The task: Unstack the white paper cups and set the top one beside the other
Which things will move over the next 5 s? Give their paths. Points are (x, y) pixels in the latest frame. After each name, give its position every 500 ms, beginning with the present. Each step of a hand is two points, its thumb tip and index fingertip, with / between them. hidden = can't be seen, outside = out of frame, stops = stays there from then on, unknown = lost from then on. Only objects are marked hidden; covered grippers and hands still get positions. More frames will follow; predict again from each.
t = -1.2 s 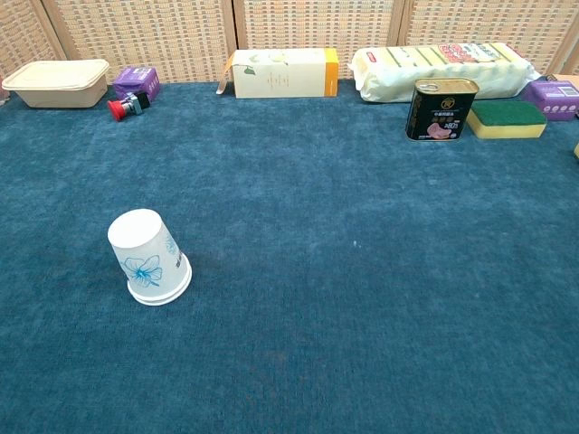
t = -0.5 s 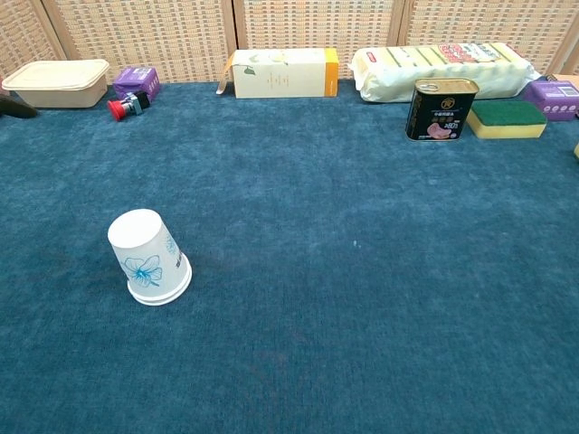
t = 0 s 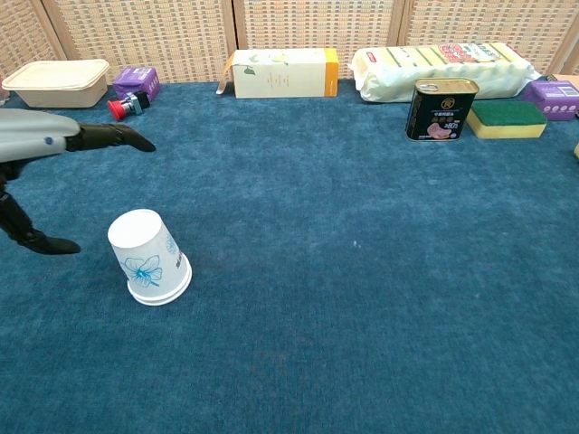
white paper cup with blue flower: (148, 255) (148, 255) (148, 255) (144, 246) (134, 216) (134, 190) (120, 165) (48, 135) (47, 163) (67, 206) (90, 208)
white paper cup with blue flower: (151, 260) (151, 260) (151, 260) (147, 251) (137, 222) (140, 201) (148, 210) (154, 221) stops
silver and black robot hand: (80, 249)/(155, 149) (118, 258)/(172, 201) (123, 255)/(167, 214) (118, 244)/(158, 209) (105, 213)/(146, 177) (104, 184)/(144, 151) (92, 156)/(129, 126) (18, 124)/(44, 91) (16, 154)/(45, 122) (37, 200)/(72, 171) (63, 199)/(98, 172)

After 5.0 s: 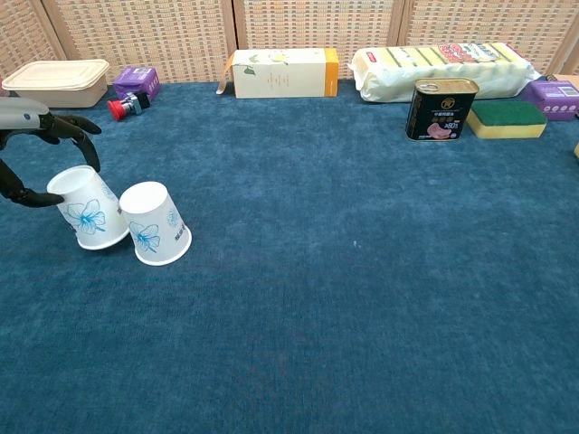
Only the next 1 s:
white paper cup with blue flower: (90, 208) (99, 218) (99, 218)
silver and black robot hand: (63, 199)/(98, 172) (59, 184)/(103, 111) outside

